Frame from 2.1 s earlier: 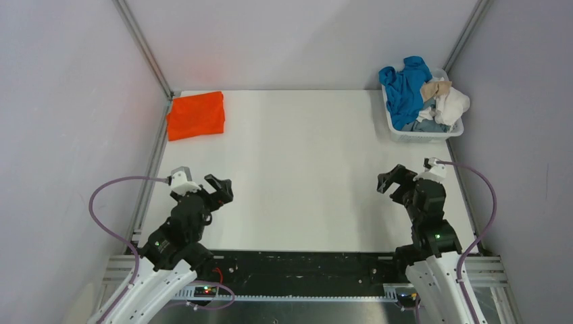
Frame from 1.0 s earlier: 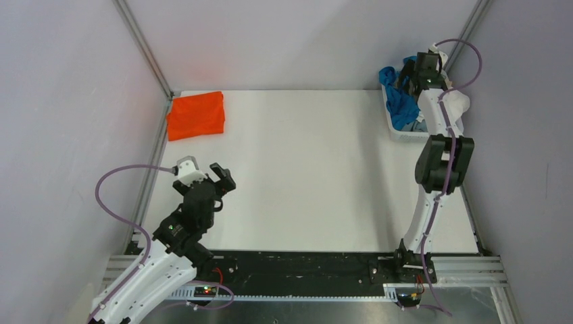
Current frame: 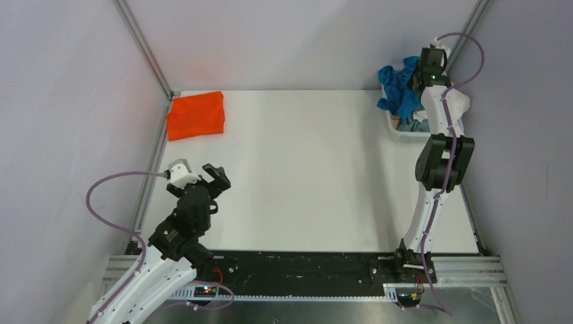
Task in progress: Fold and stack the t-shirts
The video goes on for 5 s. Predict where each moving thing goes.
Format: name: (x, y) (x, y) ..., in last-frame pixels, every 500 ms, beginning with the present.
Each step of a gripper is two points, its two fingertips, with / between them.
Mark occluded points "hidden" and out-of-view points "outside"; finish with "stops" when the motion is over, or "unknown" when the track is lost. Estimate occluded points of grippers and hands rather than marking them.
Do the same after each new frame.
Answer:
blue t-shirt: (403, 87) (399, 85) (401, 95) (403, 102) (409, 102) (426, 90) (452, 70) (453, 70) (353, 107) (300, 163) (314, 194)
robot's left gripper: (197, 180)/(221, 168) (195, 180)/(218, 168) (196, 180)/(220, 169) (197, 181)/(220, 169) (197, 182)/(221, 170) (196, 182)/(220, 170) (196, 181)/(220, 169) (201, 180)/(224, 170) (210, 180)/(232, 172) (208, 181)/(230, 172) (219, 189)/(242, 180)
robot's right gripper: (415, 85)/(415, 85) (431, 47)/(431, 47) (446, 83)/(453, 86) (388, 76)/(415, 68) (370, 93)/(387, 77) (386, 73)/(386, 73) (483, 5)/(483, 5) outside (347, 19)/(347, 19) (316, 67)/(316, 67) (389, 166)/(409, 179)

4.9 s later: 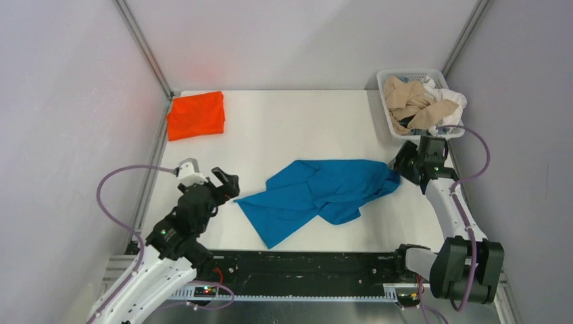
robot's left gripper: (214, 185)/(236, 176) (229, 201)/(253, 193) (230, 206)/(249, 197) (248, 193)/(248, 193) (246, 195)/(246, 195) (244, 195)/(244, 195) (242, 193)/(242, 193) (228, 190)/(228, 190) (224, 185)/(224, 185) stops
robot's right gripper: (389, 164)/(404, 173) (363, 172)/(390, 177) (319, 211)/(342, 200) (316, 217)/(336, 206) (327, 205)/(341, 199) (333, 201)/(337, 200) (346, 196)/(346, 196) (373, 199)/(373, 199) (354, 204)/(356, 204) (342, 201)/(361, 196) (342, 206)/(355, 194)

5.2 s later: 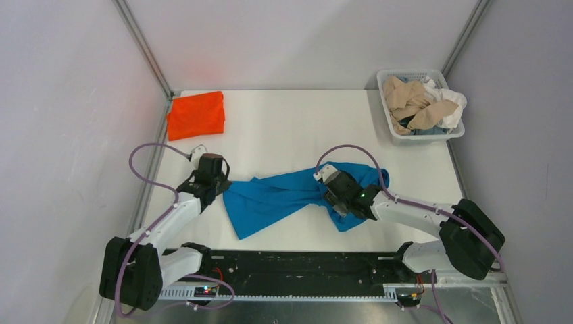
blue t-shirt: (304, 196) (304, 196) (304, 192) (304, 189) (304, 189) (304, 189) (304, 189) (302, 177) (296, 153) (298, 171) (300, 189)
robot's left gripper: (224, 182)/(224, 182) (224, 182)/(224, 182) (224, 182)/(224, 182) (224, 182)/(224, 182) (224, 182)/(224, 182) (224, 182)/(224, 182) (224, 182)/(224, 182) (222, 166)/(222, 166) (177, 122)/(177, 122) (183, 129)/(183, 129) (222, 179)/(222, 179)
robot's right gripper: (342, 205)/(354, 193) (330, 205)/(340, 190) (340, 195)/(350, 182) (343, 181)/(357, 171) (333, 194)/(342, 184) (322, 192)/(333, 184) (342, 186)/(344, 186) (354, 163)/(354, 163) (390, 135)/(390, 135) (382, 139)/(383, 139) (349, 176)/(375, 179)

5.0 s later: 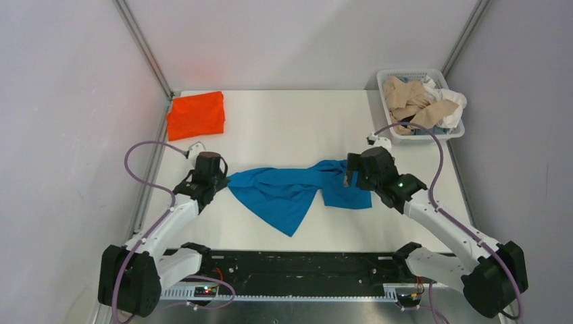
blue t-shirt: (300, 191) (300, 191) (299, 191) (297, 187) (290, 167) (292, 193) (293, 204) (295, 197) (300, 200) (300, 200) (300, 193)
robot's left gripper: (222, 178)/(222, 178) (220, 175)/(220, 175) (220, 174)/(220, 174) (216, 168)/(216, 168) (162, 128)/(162, 128) (73, 162)/(73, 162) (168, 101)/(168, 101) (213, 141)/(234, 134) (218, 140)/(241, 130) (230, 185)/(253, 177) (224, 194)/(247, 186)
robot's right gripper: (346, 177)/(371, 179) (356, 194)/(380, 201) (354, 198)/(366, 202) (368, 180)/(368, 180) (417, 128)/(417, 128) (488, 132)/(488, 132) (411, 87)/(411, 87) (353, 127)/(362, 129) (343, 119)/(366, 126) (334, 141)/(354, 149) (325, 129)/(343, 138)

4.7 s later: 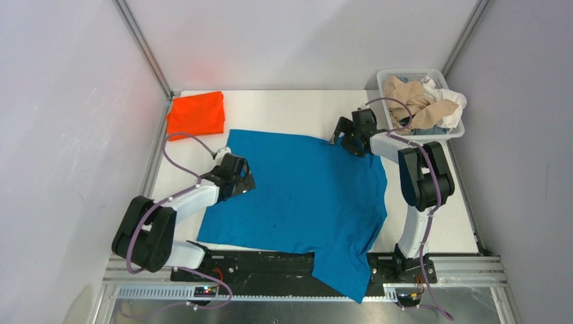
blue t-shirt: (300, 200) (300, 187) (301, 187) (302, 187) (303, 181) (304, 171) (304, 169) (304, 169) (307, 167) (315, 161) (319, 158)
white basket of clothes: (422, 106) (422, 106) (422, 106) (422, 106) (422, 105) (422, 103) (414, 109) (400, 121) (397, 121) (408, 109) (414, 102)
robot's left gripper: (227, 192)/(250, 184) (224, 194)/(247, 186) (225, 193)/(248, 184) (227, 172)/(247, 161) (235, 159)/(254, 147) (239, 145)/(257, 134) (220, 157)/(242, 145) (203, 195)/(225, 180) (212, 195)/(232, 181) (220, 197)/(240, 183) (247, 158)/(268, 148)
robot's right gripper: (331, 142)/(350, 151) (315, 100)/(332, 109) (309, 82)/(326, 90) (351, 150)/(372, 159) (355, 159)/(375, 169) (355, 141)/(374, 152) (347, 148)/(370, 154) (356, 162)/(380, 169) (361, 161)/(385, 169) (387, 137)/(407, 152) (389, 139)/(410, 152)

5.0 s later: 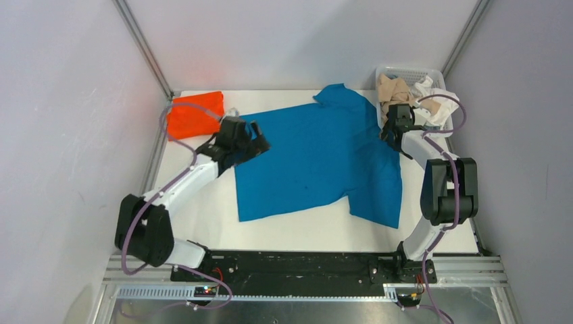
blue t-shirt: (319, 158) (317, 158) (315, 158) (308, 161) (301, 163) stops
robot's left gripper: (248, 157)/(269, 146) (265, 178)/(286, 170) (252, 180)/(270, 169) (243, 182)/(261, 169) (238, 186)/(257, 173) (235, 189)/(254, 177) (224, 191)/(245, 179) (207, 232)/(223, 220) (211, 230)/(221, 221) (223, 218)/(223, 218) (222, 217)/(222, 217)
robot's right gripper: (389, 139)/(410, 152) (391, 139)/(412, 153) (402, 140)/(423, 153) (371, 133)/(395, 137) (394, 128)/(416, 136) (375, 127)/(399, 134) (353, 160)/(379, 166) (348, 207)/(374, 211) (350, 209)/(376, 214) (350, 215)/(374, 219) (356, 222)/(365, 224)

